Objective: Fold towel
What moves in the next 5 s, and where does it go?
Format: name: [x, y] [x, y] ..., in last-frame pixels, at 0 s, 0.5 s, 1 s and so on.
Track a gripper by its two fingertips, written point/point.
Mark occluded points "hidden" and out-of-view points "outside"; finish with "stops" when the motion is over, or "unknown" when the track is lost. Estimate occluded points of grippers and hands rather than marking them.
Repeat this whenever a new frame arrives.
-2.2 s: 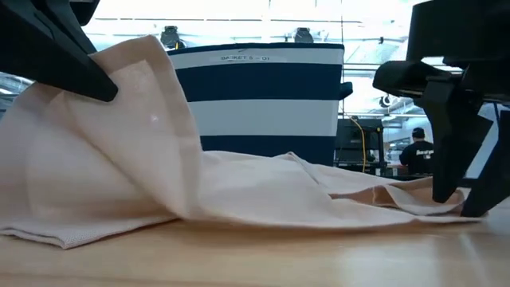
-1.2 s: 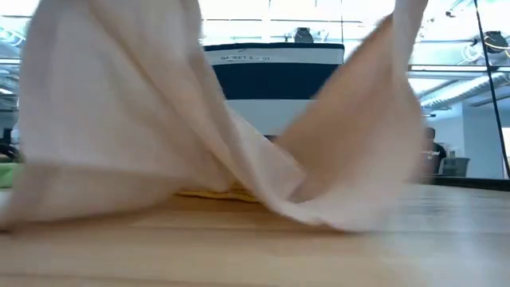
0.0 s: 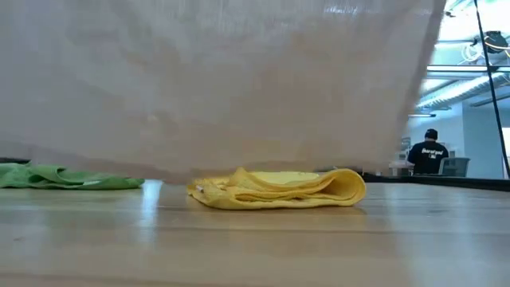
pale pink towel: [211, 48] [259, 32] [279, 47] [283, 61] [265, 73] [258, 86] [255, 132] [257, 206] [266, 178] [275, 150] [283, 129]
folded yellow towel: [277, 189] [277, 189] [277, 189] [279, 189] [285, 191] [290, 192] [290, 194] hidden hidden hidden [292, 195]
robot's left gripper: outside outside outside outside outside outside outside outside [85, 0]/[85, 0] [139, 26]/[139, 26] [164, 47]/[164, 47]
robot's right gripper: outside outside outside outside outside outside outside outside outside outside [428, 10]/[428, 10]

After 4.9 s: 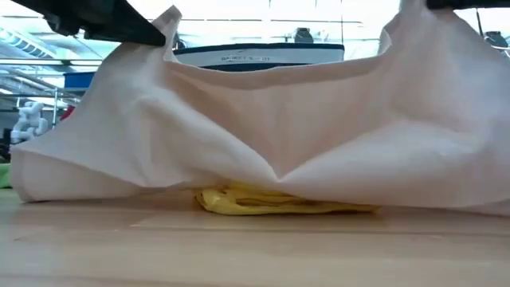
pale pink towel: [283, 128] [283, 135] [282, 146] [276, 158] [263, 174] [263, 177] [263, 178] [263, 178] [264, 178] [271, 176] [280, 173]
robot's left gripper: [163, 43]/[163, 43] [173, 58]/[173, 58] [156, 94]/[156, 94] [149, 103]/[149, 103] [137, 110]/[139, 115] [130, 111]/[127, 117] [74, 177]/[54, 189] [47, 195]/[18, 211] [36, 216]/[2, 236] [48, 210]/[19, 230] [38, 232]/[16, 246]
robot's right gripper: [432, 3]/[432, 3] [413, 18]/[413, 18] [391, 56]/[391, 56] [380, 69]/[380, 69] [418, 110]/[421, 102] outside/[481, 100] outside outside outside outside outside

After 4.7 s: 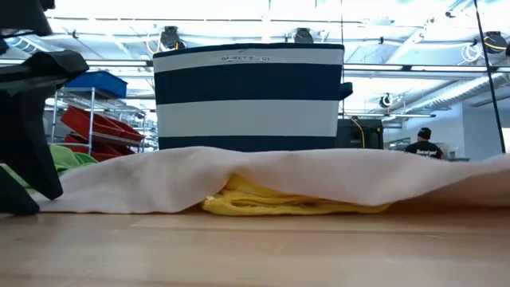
pale pink towel: [275, 175] [283, 171] [279, 176] [267, 188] [267, 188] [268, 188] [265, 192] [259, 197] stops
folded yellow towel: [294, 195] [303, 196] [311, 200] [320, 206] [320, 206] [320, 206] [309, 208] [288, 212] [283, 211] stops
robot's left gripper: [55, 211]/[28, 230] [17, 243]/[15, 244] outside outside [27, 175]/[24, 176] outside outside outside outside [80, 91]/[71, 91] [235, 99]/[232, 99]

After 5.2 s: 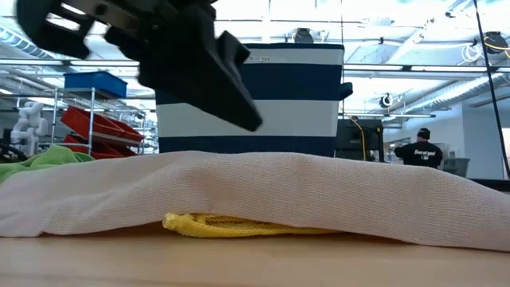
pale pink towel: [259, 197] [259, 198] [261, 198] [273, 184] [278, 184] [275, 191] [275, 191] [275, 191] [275, 191] [273, 192] [269, 192]
folded yellow towel: [283, 211] [284, 211] [287, 211] [298, 210] [303, 209] [303, 210] [303, 210] [303, 210] [303, 210] [299, 212] [295, 213]
robot's left gripper: [258, 124]/[255, 124] [287, 158]/[285, 159] [285, 212]/[282, 214] [286, 211]/[283, 213] [288, 209]/[286, 211] [287, 210]/[285, 212] [286, 210]/[285, 212] [286, 210]/[284, 213] [286, 210]/[284, 213] [284, 209]/[282, 211] [283, 133]/[280, 134]
robot's right gripper: outside outside outside [461, 84]/[460, 84] [398, 116]/[382, 113] outside/[473, 121] outside/[485, 188] [490, 186]/[457, 170] [495, 222]/[456, 205] [453, 215]/[451, 214] [429, 155]/[429, 155]

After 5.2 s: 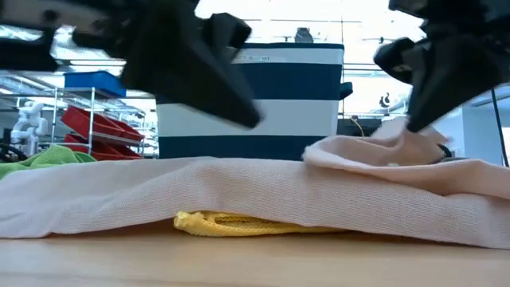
pale pink towel: [267, 192] [264, 192] [262, 195] [259, 197] stops
robot's left gripper: [252, 120]/[249, 121] [144, 145]/[138, 147] [138, 144]/[132, 146] [158, 143]/[153, 145] [162, 137]/[157, 139] [89, 89]/[75, 87] [87, 158]/[75, 158] [80, 168]/[66, 169] outside outside outside
robot's right gripper: [409, 131]/[409, 131] [346, 109]/[346, 109] [317, 162]/[316, 162] [300, 149]/[284, 139] [341, 79]/[315, 85] outside/[443, 79] outside/[505, 155] outside/[465, 181] outside/[435, 129] [474, 145]/[412, 131] [400, 137]/[361, 125]

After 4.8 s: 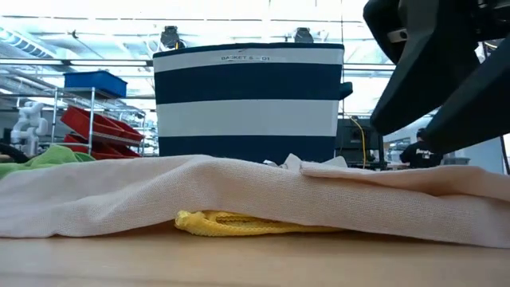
pale pink towel: [259, 199] [259, 199] [259, 198] [258, 198] [257, 196] [257, 194] [254, 191] [242, 188] [235, 189] [240, 196] [243, 199]
robot's right gripper: [422, 139]/[376, 127] [394, 136]/[356, 125] [397, 134]/[359, 125] [418, 128]/[372, 119] [364, 111]/[335, 108] [200, 130]/[202, 132] [149, 208]/[159, 199] [148, 174]/[157, 167] [161, 111]/[170, 112] [144, 107]/[150, 115] [112, 140]/[119, 144]

